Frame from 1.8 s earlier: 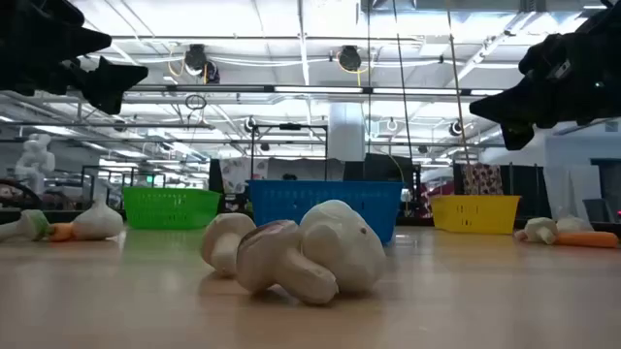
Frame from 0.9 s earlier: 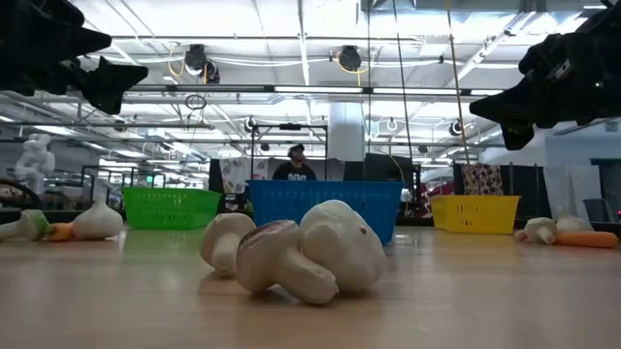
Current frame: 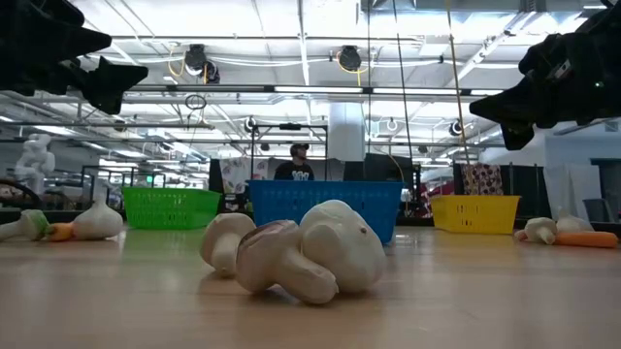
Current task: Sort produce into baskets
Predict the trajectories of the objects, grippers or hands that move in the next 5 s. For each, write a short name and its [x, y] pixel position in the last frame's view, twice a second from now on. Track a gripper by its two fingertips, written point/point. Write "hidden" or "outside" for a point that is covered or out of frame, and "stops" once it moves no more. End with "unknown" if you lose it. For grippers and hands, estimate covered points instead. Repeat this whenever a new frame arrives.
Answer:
robot's left gripper: [148, 74]/[109, 43] [148, 74]/[109, 44] [148, 74]/[109, 44] [148, 72]/[110, 36] [150, 62]/[114, 23] [165, 55]/[142, 13] [189, 28]/outside [70, 28]/outside outside outside outside
robot's right gripper: [469, 109]/[469, 109] [469, 109]/[469, 109] [469, 109]/[469, 109] [468, 103]/[468, 103] [466, 78]/[466, 78] [475, 49]/[475, 49] outside outside outside stops

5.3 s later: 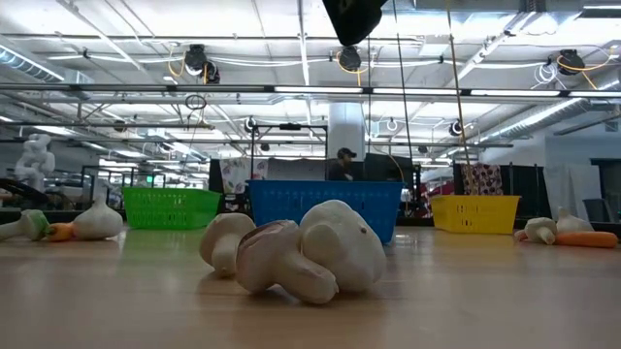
small yellow-green vegetable: hidden hidden [154, 87] [222, 102] [295, 131] [320, 148] hidden hidden hidden hidden hidden
robot's left gripper: outside outside [91, 78]/[84, 75] [237, 95]/[236, 94] [307, 125]/[307, 122] [321, 145]/[321, 143] [317, 152]/[319, 147] [287, 114]/[287, 104] [158, 150]/[148, 141] [78, 166]/[66, 160] [20, 193]/[6, 190]
robot's right gripper: outside outside [298, 16]/[298, 16] [357, 73]/[357, 73] [419, 76]/[419, 76] [413, 101]/[413, 101] [408, 94]/[408, 94] [403, 86]/[403, 86] [402, 84]/[402, 84] [394, 73]/[394, 73] [394, 73]/[394, 73]

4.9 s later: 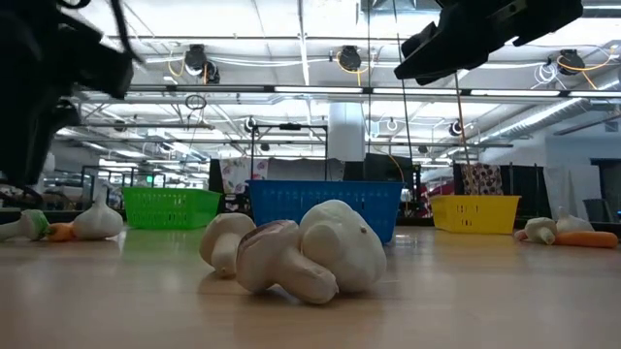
green-capped mushroom: [24, 227] [25, 227] [25, 227] [26, 227] [47, 210] [155, 132] [289, 76] [325, 129] hidden hidden hidden
robot's left gripper: [28, 188]/[16, 184] [14, 215]/[0, 213] [13, 232]/outside [10, 247]/outside [2, 241]/outside [192, 136]/[190, 135] [297, 94]/[297, 92] [328, 146]/[328, 144] [327, 149]/[327, 145] [307, 149]/[310, 146] [301, 185]/[306, 181]
robot's right gripper: [394, 73]/[394, 73] [394, 73]/[394, 73] [394, 75]/[394, 75] [394, 74]/[394, 74] [391, 70]/[391, 70] [389, 65]/[389, 65] [404, 90]/[404, 90] [411, 102]/[411, 102] stops

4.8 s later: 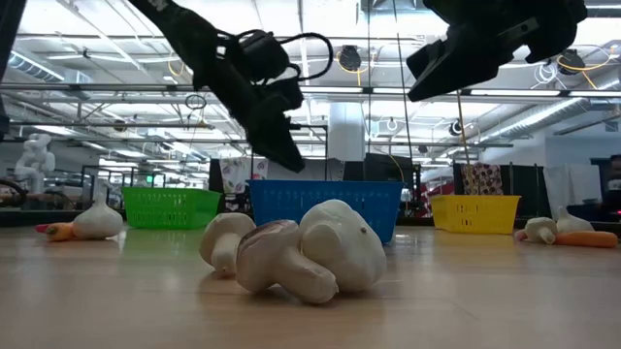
red-capped mushroom: hidden hidden hidden hidden hidden hidden [310, 141] [317, 131] hidden hidden hidden
robot's left gripper: [300, 172]/[304, 169] [301, 206]/[306, 206] [297, 218]/[300, 220] [302, 220]/[304, 222] [301, 220]/[303, 222] [296, 182]/[298, 181] [312, 137]/[310, 130] [321, 132]/[321, 129] [318, 144]/[317, 141] [358, 113]/[362, 106] [494, 126]/[507, 120]
robot's right gripper: [409, 98]/[409, 98] [411, 101]/[411, 101] [415, 105]/[415, 105] [415, 106]/[415, 106] [415, 106]/[415, 106] [414, 103]/[414, 103] [410, 98]/[410, 98] [402, 87]/[402, 87] [404, 89]/[404, 89] [426, 100]/[426, 100] [493, 86]/[493, 86]

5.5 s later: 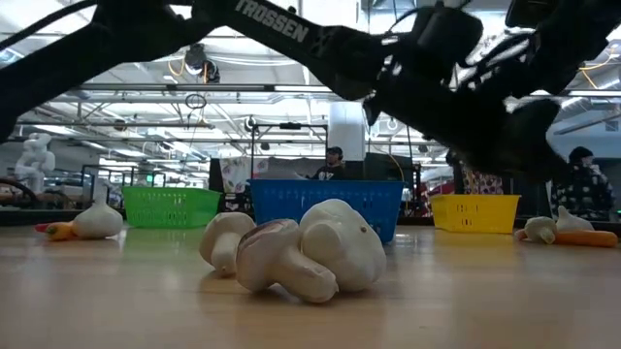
white mushroom: [540, 231] [540, 231] [541, 231] [543, 230] [543, 230] [542, 229] [536, 228] [519, 193] [446, 140] [398, 127] [359, 124]
red-capped mushroom: [525, 235] [524, 234] [523, 233] [517, 227] stops
robot's left gripper: [551, 183]/[579, 185] [534, 204]/[563, 211] [535, 219]/[562, 230] [537, 216]/[563, 227] [538, 217]/[557, 225] [540, 214]/[549, 217] [534, 215]/[537, 217] [525, 182]/[527, 183] [448, 126]/[449, 126] [343, 127]/[343, 126] [324, 87]/[324, 85]
robot's right gripper: [511, 97]/[511, 97] [499, 56]/[499, 56] [496, 45]/[496, 45] [494, 46]/[494, 46] [494, 46]/[494, 46] [494, 46]/[494, 46] [494, 46]/[494, 46] [494, 47]/[494, 47] [491, 50]/[491, 50] [488, 50]/[488, 50] [477, 74]/[477, 74]

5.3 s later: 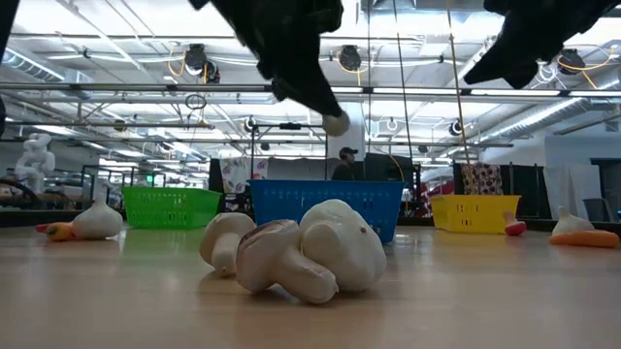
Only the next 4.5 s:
robot's left gripper: [339, 118]/[339, 116] [340, 128]/[342, 125] [339, 128]/[343, 121] [329, 71]/[316, 37] [250, 127]/[216, 104] [258, 169]/[228, 153] [260, 205]/[230, 194] [240, 230]/[210, 225] [242, 230]/[212, 225] [240, 234]/[210, 231]
robot's right gripper: [463, 81]/[463, 81] [447, 97]/[447, 97] [437, 96]/[437, 96] [433, 99]/[433, 99] [396, 27]/[396, 27] [394, 18]/[394, 18] [397, 29]/[397, 29] stops

